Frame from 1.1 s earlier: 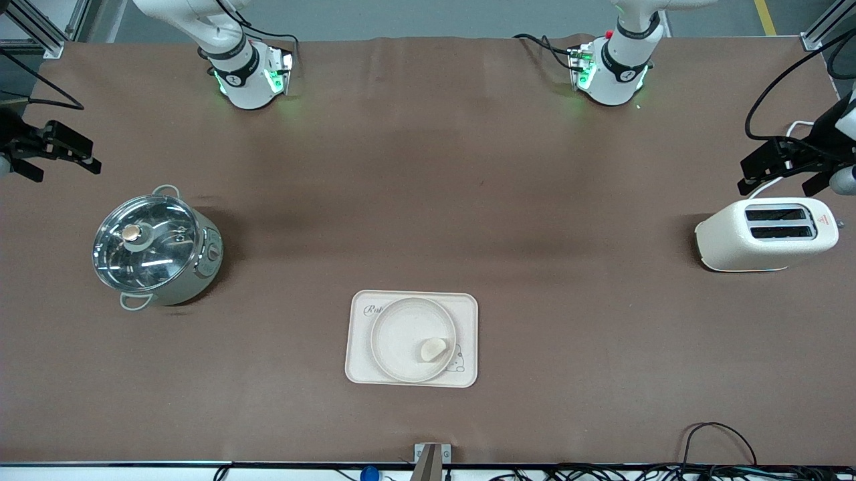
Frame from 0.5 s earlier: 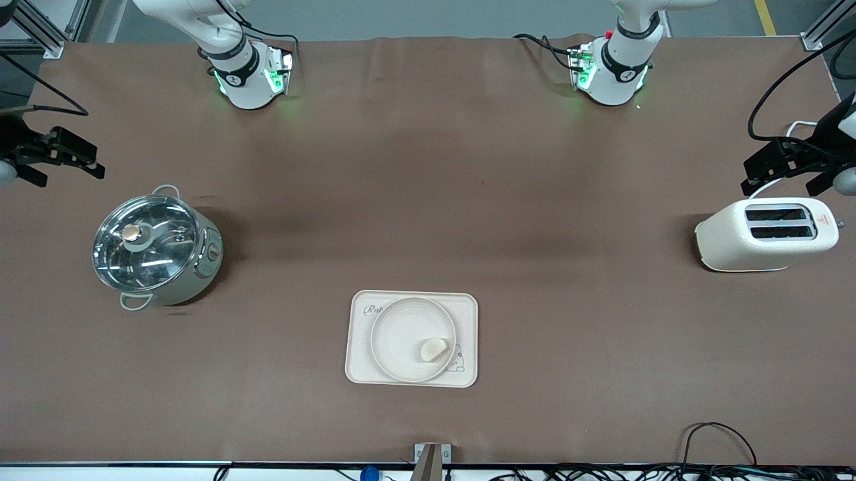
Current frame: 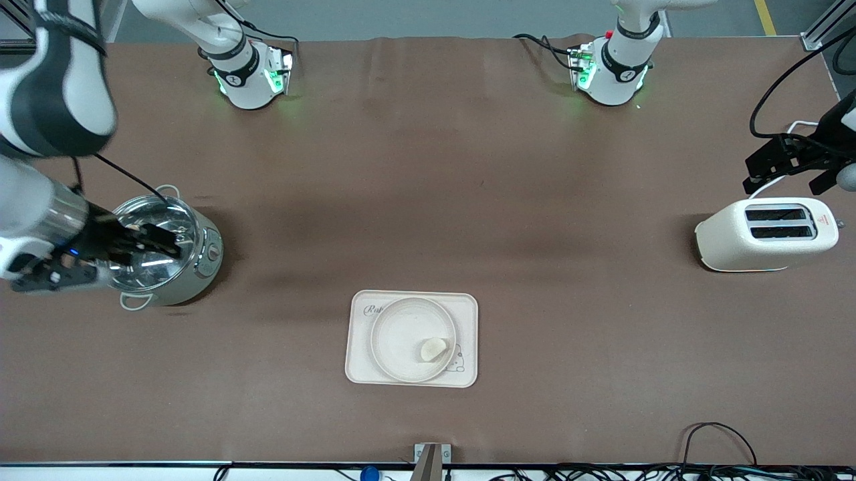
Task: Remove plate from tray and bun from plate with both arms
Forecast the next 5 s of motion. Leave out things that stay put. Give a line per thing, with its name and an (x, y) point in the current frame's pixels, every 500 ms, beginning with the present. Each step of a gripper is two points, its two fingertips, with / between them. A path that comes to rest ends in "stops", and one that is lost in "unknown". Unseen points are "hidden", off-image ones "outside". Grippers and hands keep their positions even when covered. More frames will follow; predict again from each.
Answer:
round cream plate: (413, 339) (413, 339) (413, 339) (413, 339) (413, 339) (413, 339) (412, 339) (407, 339) (399, 342) (396, 315) (426, 261)
small white bun: (433, 349) (433, 349) (433, 349) (433, 349) (433, 349) (433, 349) (432, 348) (428, 348) (423, 349) (421, 316) (449, 258)
robot's right gripper: (132, 260)/(178, 254) (225, 293)/(266, 291) (296, 313)/(333, 312) (339, 322)/(362, 323) (365, 325)/(382, 326) (367, 325)/(381, 326) (372, 326)/(379, 327) (369, 330)/(370, 330) (363, 337)/(364, 337) (350, 320)/(351, 320) (389, 273)/(390, 272)

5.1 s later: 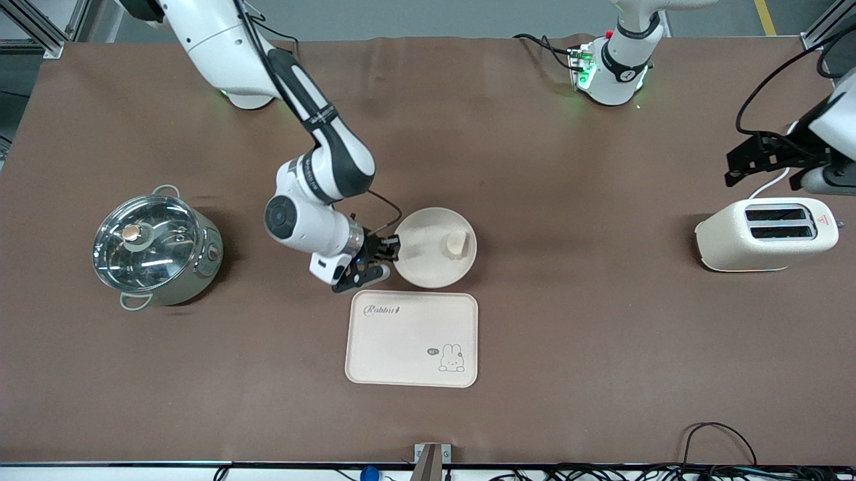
small white bun: (457, 243) (452, 228) (450, 230) hidden hidden hidden hidden hidden hidden (602, 298) (588, 299)
robot's left gripper: (729, 182)/(788, 185) (634, 183)/(685, 185) (506, 210)/(551, 204) (451, 225)/(490, 217) (433, 233)/(469, 226) (430, 230)/(463, 225) (435, 230)/(454, 227) (452, 234)/(455, 233) (574, 275)/(577, 275) (596, 291)/(611, 293) (594, 304)/(631, 310)
robot's right gripper: (393, 258)/(395, 258) (393, 241)/(394, 240) (391, 242)/(392, 241) (378, 249)/(396, 242) (328, 273)/(361, 263) (236, 267)/(275, 256) (156, 254)/(204, 243) (79, 199)/(131, 190) (72, 174)/(126, 166) (39, 164)/(95, 160) (34, 161)/(91, 158)

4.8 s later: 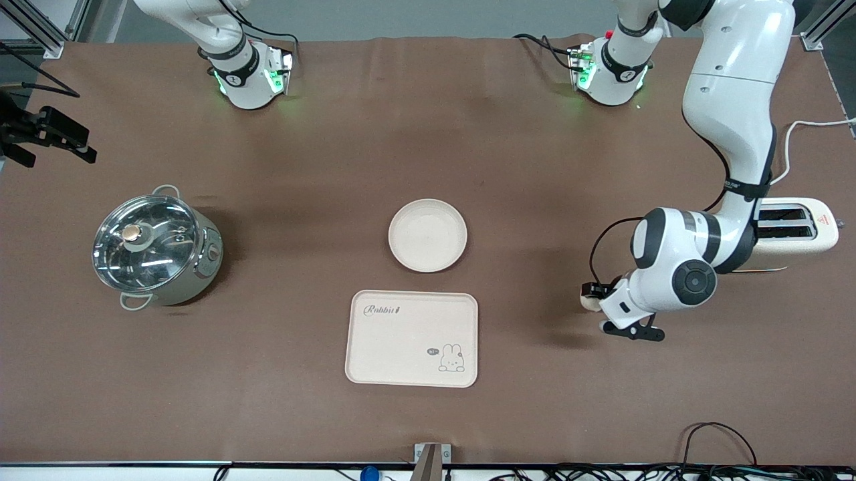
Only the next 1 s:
robot's left gripper: (588, 294)/(618, 299) (611, 316)/(652, 321) (681, 266)/(734, 270)

